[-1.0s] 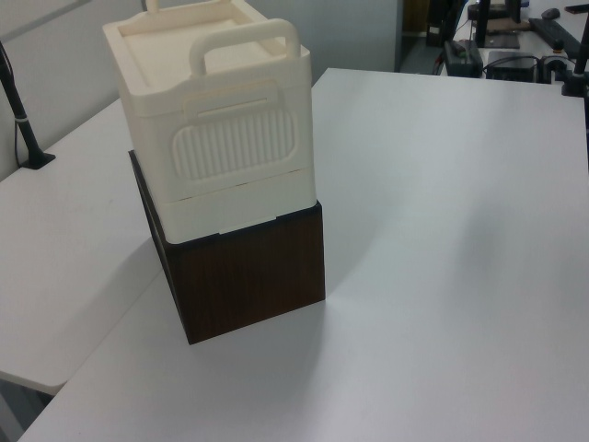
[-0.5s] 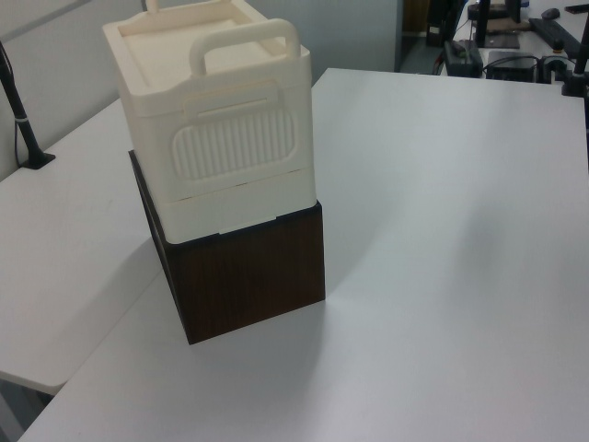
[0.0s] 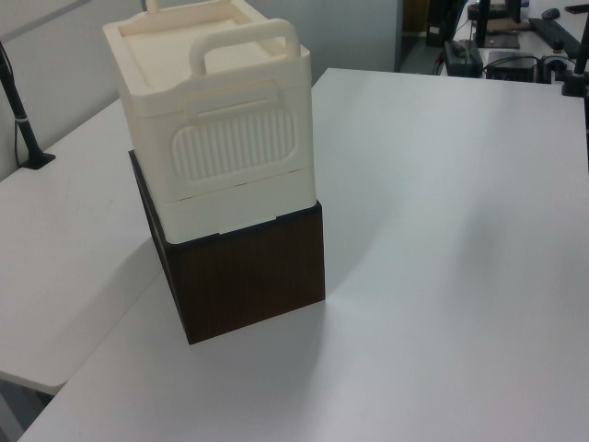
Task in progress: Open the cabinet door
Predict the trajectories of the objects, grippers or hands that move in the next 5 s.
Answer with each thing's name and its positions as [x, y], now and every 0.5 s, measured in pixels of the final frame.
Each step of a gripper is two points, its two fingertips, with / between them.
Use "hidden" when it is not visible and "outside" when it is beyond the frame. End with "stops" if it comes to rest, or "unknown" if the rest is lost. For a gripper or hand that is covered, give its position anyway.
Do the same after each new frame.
cream plastic cabinet door: hidden hidden hidden hidden hidden hidden hidden hidden hidden [280, 98] [297, 91]
gripper: [450, 31]/[436, 45] [445, 31]/[441, 47] [430, 40]/[438, 57] [403, 48]/[415, 65] [353, 72]/[359, 80] [329, 84]/[334, 91] [313, 98]/[318, 106] [307, 102]/[311, 108] [307, 104]/[309, 107] [311, 104]/[313, 107] [350, 91]/[353, 94]

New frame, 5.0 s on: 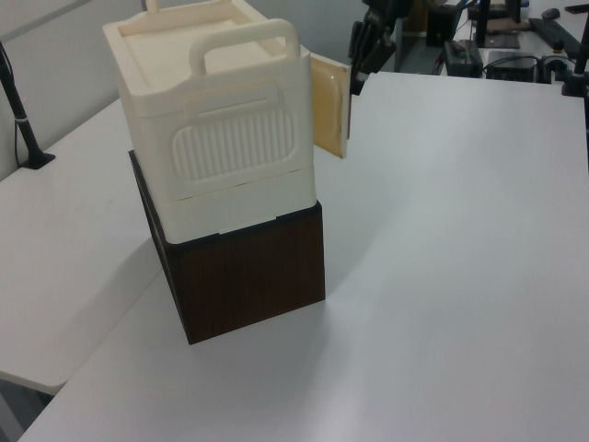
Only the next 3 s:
cream plastic cabinet door: [297, 91] [316, 78] [319, 68] [314, 62] stops
gripper: [351, 91]/[354, 93] [387, 70]/[390, 74] [407, 39]/[406, 48] [416, 12]/[409, 23] [442, 6]/[435, 16] [466, 7]/[460, 17] [455, 28]/[446, 41]

